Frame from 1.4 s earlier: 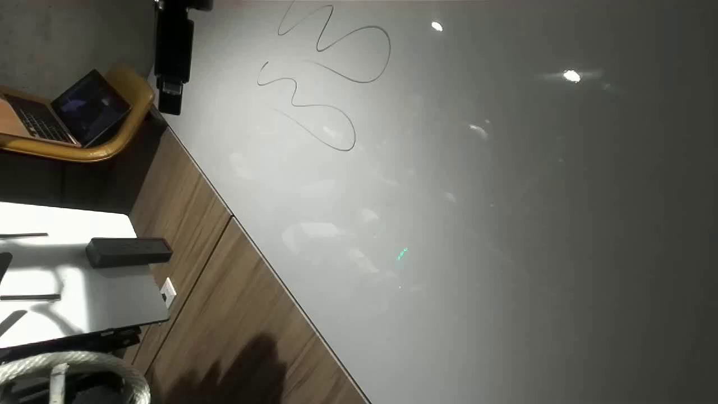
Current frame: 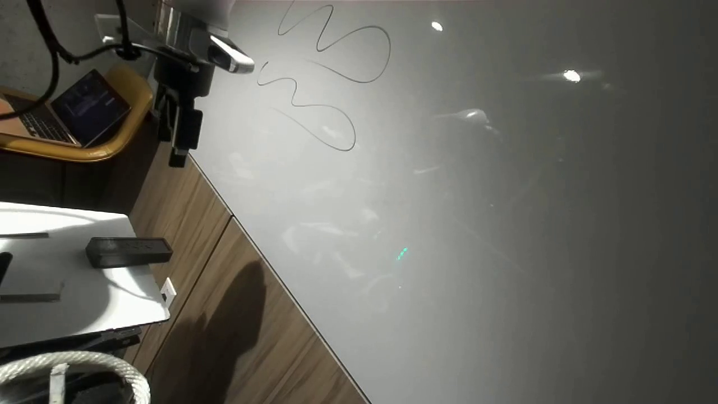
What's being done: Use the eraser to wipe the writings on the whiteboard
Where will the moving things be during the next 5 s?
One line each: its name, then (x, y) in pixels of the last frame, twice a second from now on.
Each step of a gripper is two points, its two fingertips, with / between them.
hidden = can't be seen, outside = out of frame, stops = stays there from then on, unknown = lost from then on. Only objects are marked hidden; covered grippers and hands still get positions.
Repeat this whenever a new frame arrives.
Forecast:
black whiteboard eraser: (128, 251) (128, 251) (128, 251) (128, 251) (128, 251) (128, 251) (132, 245) (151, 211) (198, 120) (235, 73) (271, 34)
gripper: (176, 166)/(163, 143) (159, 199)/(147, 174) (138, 233)/(126, 206) (130, 263)/(116, 234) (129, 268)/(112, 242) (135, 262)/(114, 237) (131, 257)/(119, 243) (150, 221)/(139, 208) (199, 130)/(185, 122) (257, 15)/(242, 11) outside

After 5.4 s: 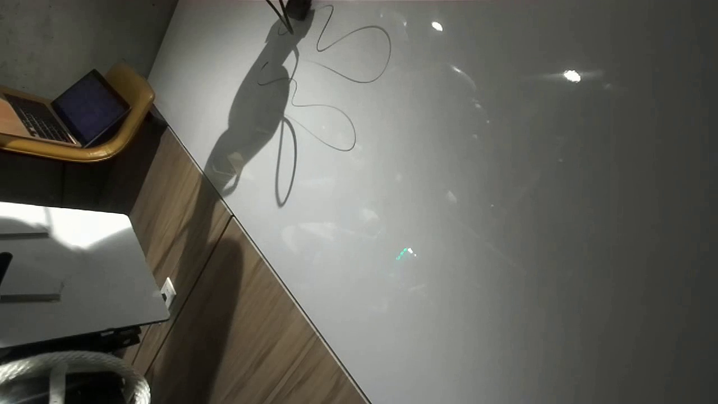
black whiteboard eraser: (300, 2) (283, 20) (298, 22) (316, 25) (372, 42) (426, 68) (378, 46) (374, 58) (379, 76) (345, 67) (303, 59)
gripper: (309, 3)/outside (287, 18)/(273, 15) (284, 27)/(271, 25) (322, 32)/(308, 32) (375, 48)/(360, 50) (436, 82)/(417, 80) (380, 54)/(364, 50) (379, 78)/(361, 76) (387, 87)/(368, 85) (357, 77)/(340, 76) (309, 60)/(293, 58)

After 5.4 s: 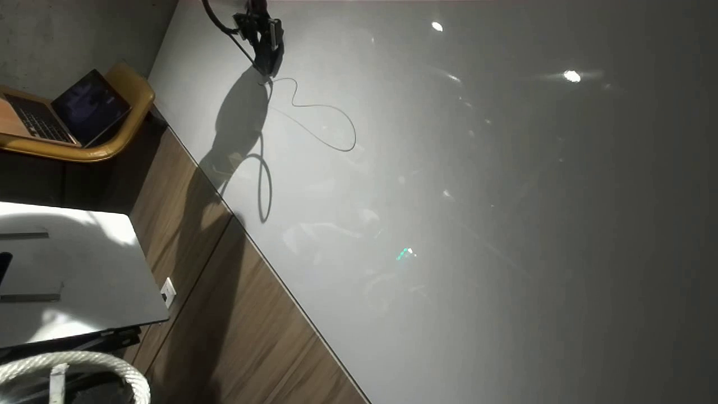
black whiteboard eraser: (269, 54) (256, 67) (279, 86) (314, 113) (336, 130) (346, 137) (354, 143) (344, 138) (316, 129) (275, 115) (250, 94)
gripper: (275, 58)/(261, 55) (259, 71)/(245, 67) (277, 87)/(263, 84) (310, 117)/(296, 114) (372, 158)/(356, 154) (387, 167)/(370, 162) (360, 154)/(345, 148) (359, 148)/(344, 143) (318, 142)/(304, 136) (277, 126)/(265, 120) (256, 103)/(244, 99)

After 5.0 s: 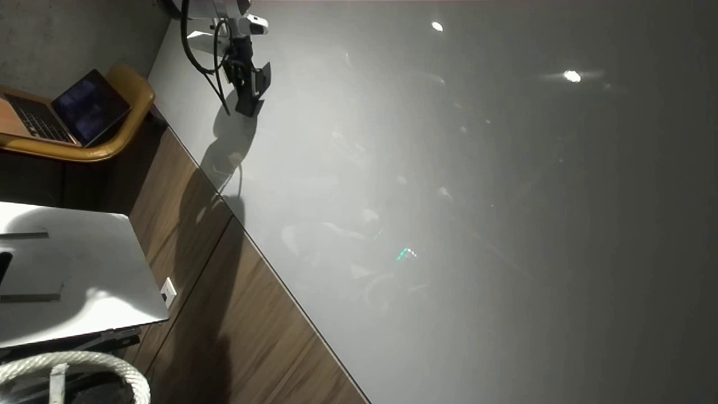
black whiteboard eraser: (250, 94) (257, 75) (281, 79) (267, 114) (182, 170) (144, 194) (131, 207) (126, 221) (122, 235) (122, 242) (124, 245)
gripper: (256, 103)/(244, 99) (262, 85)/(250, 81) (293, 84)/(280, 81) (271, 121)/(258, 115) (180, 182)/(169, 171) (131, 207)/(123, 192) (121, 226)/(111, 209) (115, 242)/(105, 225) (114, 252)/(105, 235) (119, 255)/(110, 238) (118, 258)/(109, 241)

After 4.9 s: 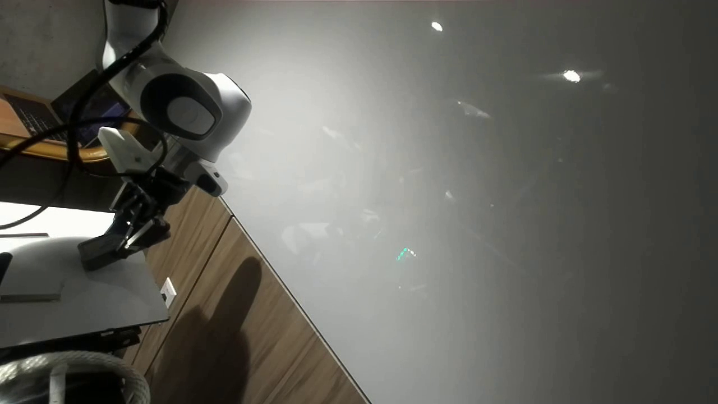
gripper: (119, 257)/(110, 240) (116, 260)/(108, 242) (112, 267)/(100, 241) (106, 273)/(92, 242) (105, 265)/(90, 236) (108, 260)/(93, 231) (151, 218)/(131, 197) (163, 168)/(144, 147) (158, 156)/(139, 134) stops

